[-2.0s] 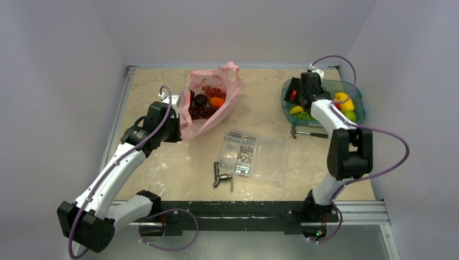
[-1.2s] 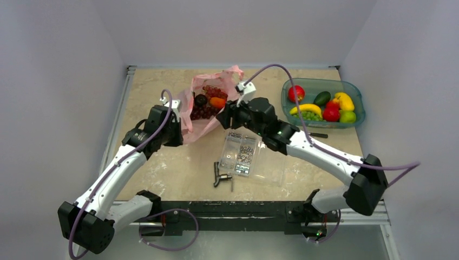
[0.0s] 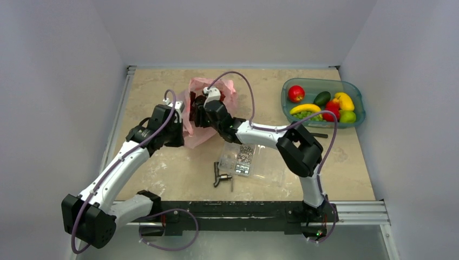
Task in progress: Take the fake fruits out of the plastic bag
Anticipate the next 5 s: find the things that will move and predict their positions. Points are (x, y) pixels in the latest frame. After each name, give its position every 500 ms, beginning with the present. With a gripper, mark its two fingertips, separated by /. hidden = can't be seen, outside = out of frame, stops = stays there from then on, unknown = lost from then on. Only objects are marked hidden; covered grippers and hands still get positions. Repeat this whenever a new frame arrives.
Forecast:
dark purple grape bunch: (202, 112) hidden hidden (203, 109) (204, 107) (204, 106) (205, 100) (206, 91) (241, 71) (324, 74) (319, 92)
robot's right gripper: (193, 117)/(200, 115) (190, 115)/(207, 111) (189, 112)/(203, 107) (200, 108)/(200, 108) (201, 104)/(201, 104) (202, 101)/(202, 101) (204, 94)/(204, 94) (202, 82)/(202, 82) (243, 49)/(243, 49) (316, 61)/(316, 61) (318, 84)/(319, 84)

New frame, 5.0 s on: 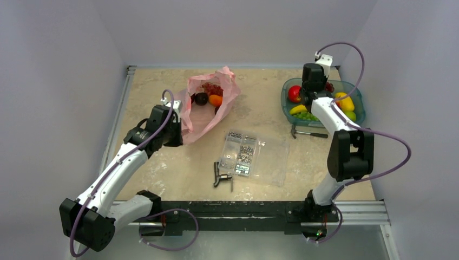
robot's left gripper: (182, 140)/(182, 140) (183, 141)/(183, 141) (183, 141)/(183, 141) (183, 141)/(183, 141) (184, 141)/(184, 141) (190, 144)/(190, 144) (194, 147)/(194, 147) stops
robot's right gripper: (318, 85)/(319, 85) (300, 81)/(316, 85) (212, 107)/(227, 99) (192, 107)/(199, 104) (207, 112)/(214, 110) (208, 99)/(221, 96) (207, 98)/(223, 93) (209, 100)/(224, 94) (210, 100)/(222, 95) (209, 102)/(218, 98) (203, 94)/(212, 91)

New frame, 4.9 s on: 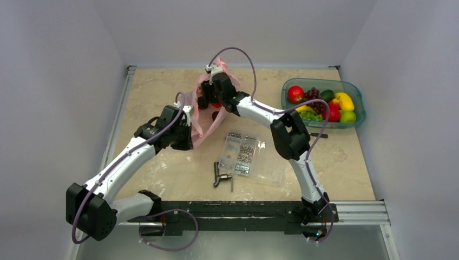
orange-red mango: (213, 100) (208, 101) (207, 107) (207, 107) (208, 110) (212, 105) (219, 95) (227, 89) (233, 91) (264, 83) hidden
robot's left gripper: (193, 147)/(193, 147) (192, 147)/(192, 147) (179, 133)/(198, 137) (187, 110)/(208, 112) (198, 117)/(204, 118) (186, 114)/(202, 118) (183, 119)/(203, 124) (193, 121)/(212, 121) (193, 113)/(211, 110) (197, 122)/(197, 122) (192, 120)/(192, 120)
robot's right gripper: (204, 94)/(213, 91) (199, 97)/(207, 95) (197, 103)/(204, 102) (195, 103)/(203, 101) (194, 107)/(202, 105) (199, 99)/(208, 97) (207, 94)/(216, 92) (218, 81)/(229, 79) (222, 85)/(232, 82) (252, 74)/(264, 74) (293, 84)/(304, 87)

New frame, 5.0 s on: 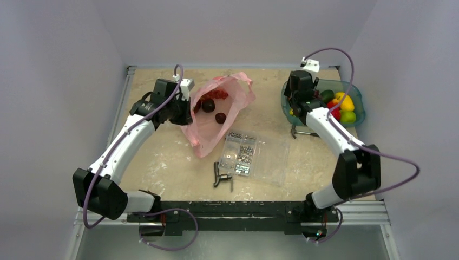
small dark brown fruit: (221, 118) (221, 118) (221, 118) (221, 118) hidden hidden hidden hidden hidden (221, 105) (263, 93)
robot's right gripper: (293, 87)/(303, 90) (292, 103)/(302, 105) (289, 103)/(307, 105) (260, 101)/(277, 100) (210, 119)/(218, 115) (208, 117)/(217, 112) (212, 121)/(224, 115) (213, 119)/(220, 115) (210, 119)/(217, 115) (210, 108)/(218, 105) (253, 81)/(262, 81)

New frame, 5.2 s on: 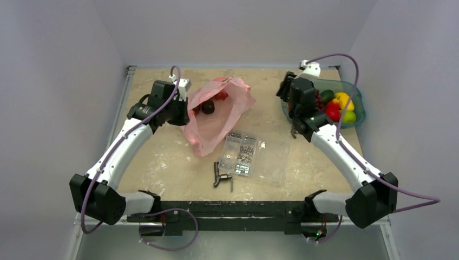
small dark brown fruit: (285, 87) hidden hidden hidden (311, 116) stops
robot's right gripper: (283, 83)/(292, 85) (304, 106)/(311, 110) (293, 105)/(311, 111) (250, 94)/(270, 91) (210, 107)/(226, 98) (200, 122)/(211, 117) (199, 105)/(214, 101) (195, 104)/(210, 101) (198, 109)/(209, 106) (206, 109)/(216, 106) (208, 103)/(218, 100)

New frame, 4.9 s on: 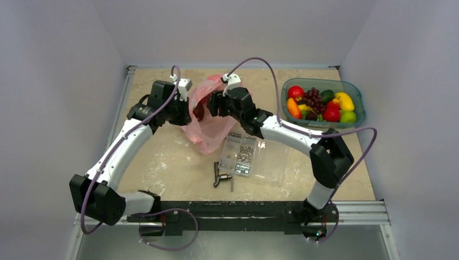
pink plastic bag: (212, 113) (214, 113) (214, 112) (214, 112) (215, 112) (215, 112) (216, 110) (217, 113) (214, 125) stops
round near-black fruit: (213, 104) (221, 79) (289, 61) hidden hidden (328, 97) stops
dark maroon fruit: (199, 111) (199, 111) (199, 111) (199, 111) (199, 111) (199, 111) (199, 111) hidden (203, 128) stops
robot's left gripper: (191, 120)/(191, 120) (191, 121)/(191, 121) (192, 121)/(192, 121) (193, 122)/(193, 122) (193, 122)/(193, 122) (193, 121)/(193, 121) (193, 117)/(193, 117) (197, 114)/(197, 114) (183, 134)/(183, 134) stops
robot's right gripper: (209, 104)/(218, 101) (211, 79)/(222, 76) (289, 63)/(301, 67) (330, 96)/(338, 103) (325, 89)/(340, 100) (278, 72)/(297, 77) (217, 94)/(229, 88) (208, 119)/(216, 116) (197, 124)/(212, 118) (193, 129)/(209, 121) (196, 130)/(208, 124)

